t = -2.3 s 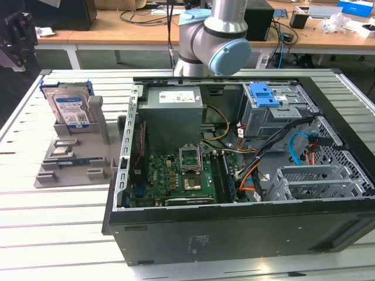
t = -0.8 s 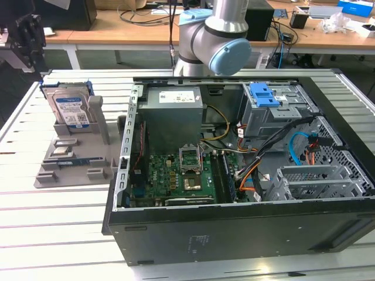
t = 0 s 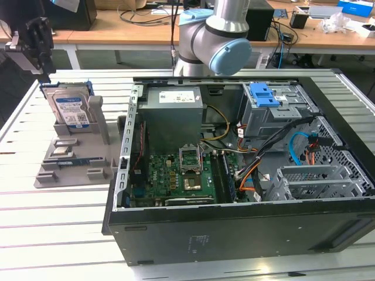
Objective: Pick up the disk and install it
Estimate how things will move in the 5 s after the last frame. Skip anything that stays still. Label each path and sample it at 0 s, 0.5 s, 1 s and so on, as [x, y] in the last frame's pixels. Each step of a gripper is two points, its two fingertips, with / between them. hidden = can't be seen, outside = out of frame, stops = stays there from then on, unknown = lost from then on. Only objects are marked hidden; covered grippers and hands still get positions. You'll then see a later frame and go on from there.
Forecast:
gripper: [53, 75]/[48, 84] [56, 76]/[52, 85] [59, 78]/[54, 87] [59, 81]/[55, 89] [60, 85]/[56, 93] [62, 90]/[58, 98] [63, 93]/[60, 101] [64, 95]/[61, 103] [64, 95]/[61, 103] [64, 96]/[61, 103] [61, 89]/[59, 96]

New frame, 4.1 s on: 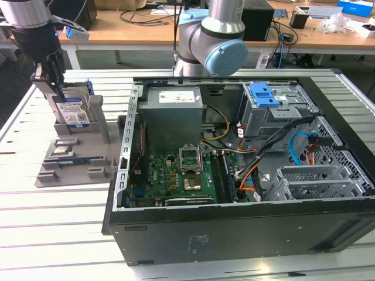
hard disk in blue caddy: [72, 107] [71, 103] [70, 100] [68, 97] [68, 95] [67, 93] [66, 91] [65, 87] [64, 83] [62, 78] [61, 74]
gripper: [64, 95]/[61, 103] [64, 96]/[61, 103] [61, 89]/[59, 96] [60, 86]/[57, 93] [59, 84]/[56, 91] [58, 81]/[55, 88] [57, 78]/[54, 85] [56, 76]/[53, 82] [54, 71]/[51, 78] [52, 67]/[49, 73] [50, 60]/[47, 67]

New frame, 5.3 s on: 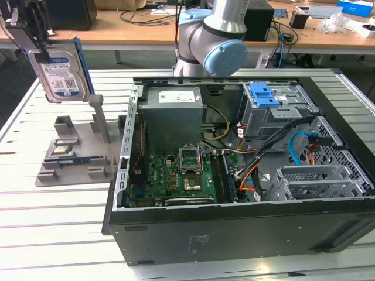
hard disk in blue caddy: [60, 71] [59, 67] [57, 62] [56, 58] [53, 53] [51, 47] [49, 41] [46, 32] [43, 23] [41, 15] [40, 13]
gripper: [48, 57]/[45, 63] [47, 52]/[43, 59] [45, 47]/[41, 54] [43, 43]/[39, 49] [41, 38]/[37, 44] [39, 32]/[34, 38] [36, 25]/[32, 31] [32, 16]/[28, 22] [28, 5]/[23, 10] outside outside

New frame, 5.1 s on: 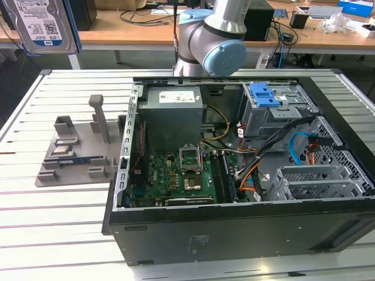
hard disk in blue caddy: [40, 13] [43, 13] [49, 14] [59, 15] [69, 15] [79, 16] [88, 18] [97, 20] [104, 22] [110, 23] [117, 25]
gripper: outside outside outside outside/[43, 0] outside/[53, 1] outside/[62, 2] outside/[70, 3] outside/[79, 5] [90, 1]/[88, 7] [96, 3]/[94, 8] [104, 4]/[102, 10]

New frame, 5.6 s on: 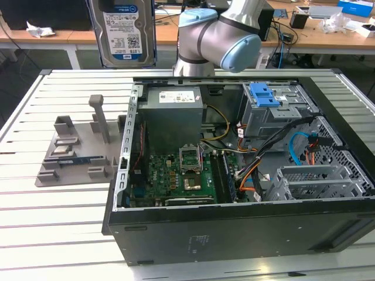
hard disk in blue caddy: [124, 26] [131, 28] [136, 30] [144, 32] [152, 34] [159, 36] [166, 38] [172, 41] [177, 44] [181, 47] [187, 51]
gripper: [112, 6]/[111, 12] [119, 7]/[118, 13] [125, 9]/[124, 15] [133, 11]/[133, 17] [142, 13]/[141, 19] [147, 14]/[147, 20] [155, 16]/[156, 23] [161, 20]/[162, 27] [165, 23]/[166, 31] [170, 26]/[171, 33] [177, 30]/[179, 38]

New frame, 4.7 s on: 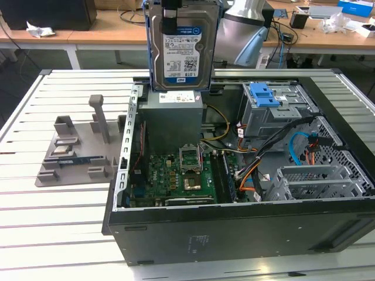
hard disk in blue caddy: [183, 48] [190, 52] [195, 56] [200, 59] [206, 64] [211, 67] [215, 70] [220, 75] [226, 79] [232, 85] [239, 91]
gripper: [172, 27]/[173, 35] [179, 32]/[181, 40] [184, 34]/[186, 43] [188, 37]/[191, 46] [196, 43]/[199, 52] [200, 46]/[203, 55] [204, 48]/[207, 58] [210, 53]/[214, 63] [215, 56]/[219, 67] [221, 61]/[226, 72] [228, 67]/[233, 79]

